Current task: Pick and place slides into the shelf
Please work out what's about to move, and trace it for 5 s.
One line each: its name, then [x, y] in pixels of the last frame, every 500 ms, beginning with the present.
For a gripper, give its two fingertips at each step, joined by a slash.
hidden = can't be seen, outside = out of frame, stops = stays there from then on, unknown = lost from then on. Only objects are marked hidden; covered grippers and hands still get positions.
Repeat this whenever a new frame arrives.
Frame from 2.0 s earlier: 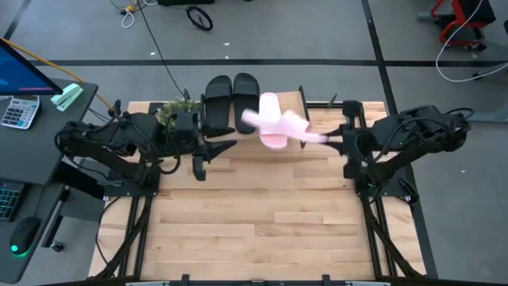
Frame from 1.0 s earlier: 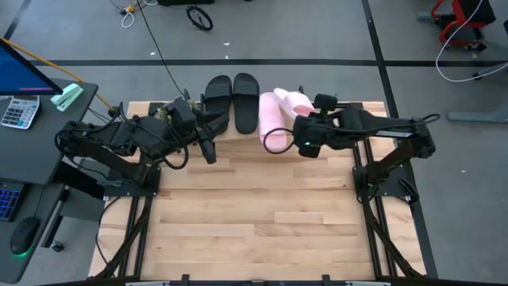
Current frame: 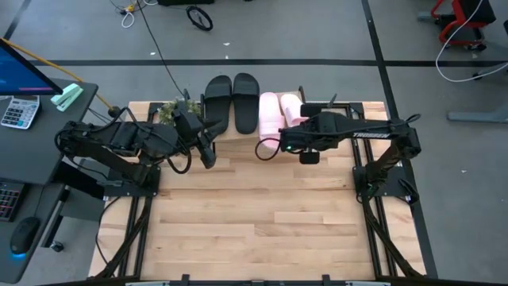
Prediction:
robot's right gripper: [306, 130]/[306, 128] [302, 136]/[302, 134] [304, 136]/[304, 134] [304, 139]/[304, 137] [301, 140]/[301, 137] [300, 140]/[300, 138] [299, 142]/[299, 140] [301, 140]/[301, 136] [305, 138]/[305, 136] [303, 140]/[303, 138] [303, 142]/[302, 136]

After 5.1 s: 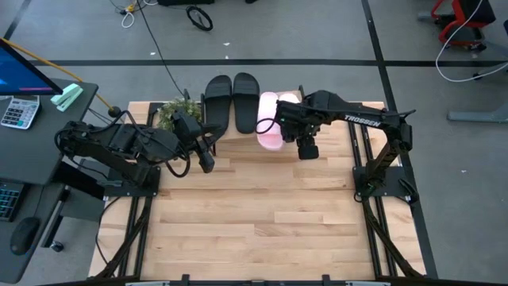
robot's left gripper: [221, 125]/[225, 131] [221, 125]/[225, 131] [221, 127]/[225, 133] [221, 128]/[225, 134] [221, 128]/[225, 134] [221, 128]/[225, 134] [221, 128]/[225, 134] [228, 134]/[232, 139] [219, 120]/[219, 120] [215, 129]/[216, 129] [217, 139]/[217, 139]
robot's right gripper: [302, 142]/[301, 134] [298, 145]/[297, 133] [292, 141]/[292, 133] [286, 139]/[286, 137] [290, 149]/[290, 145] [282, 147]/[282, 142] [285, 148]/[285, 142] [298, 129]/[298, 129] [303, 127]/[303, 127] [298, 123]/[298, 123] [302, 132]/[303, 132]

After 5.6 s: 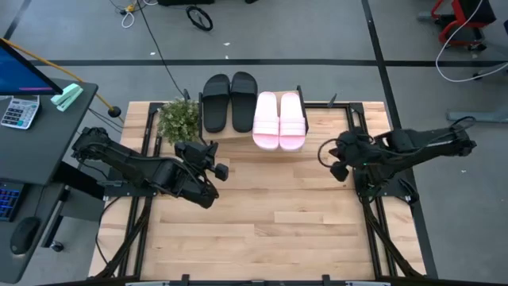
robot's left gripper: [218, 144]/[218, 144] [215, 148]/[215, 148] [240, 169]/[240, 169] [233, 163]/[233, 163] [212, 156]/[212, 156] [200, 152]/[200, 152] [190, 148]/[190, 148] [194, 158]/[194, 158] [196, 162]/[196, 162] [198, 166]/[198, 166] [198, 165]/[198, 166]
robot's right gripper: [329, 151]/[329, 151] [333, 157]/[333, 157] [326, 163]/[326, 163] [317, 161]/[317, 161] [315, 157]/[315, 157] [314, 156]/[314, 156] [314, 157]/[314, 157] [314, 157]/[314, 157] stops

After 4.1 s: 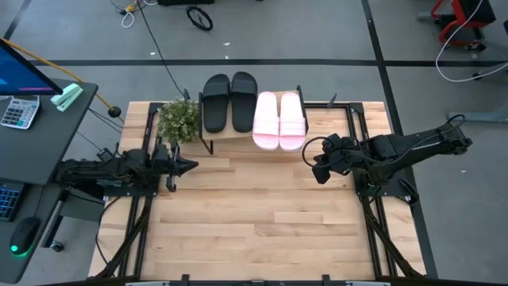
robot's right gripper: [314, 158]/[314, 158] [314, 158]/[314, 158] [306, 163]/[306, 163] [315, 150]/[315, 150] [325, 148]/[325, 148] [321, 159]/[321, 159] [318, 163]/[318, 163] [317, 166]/[317, 166] stops

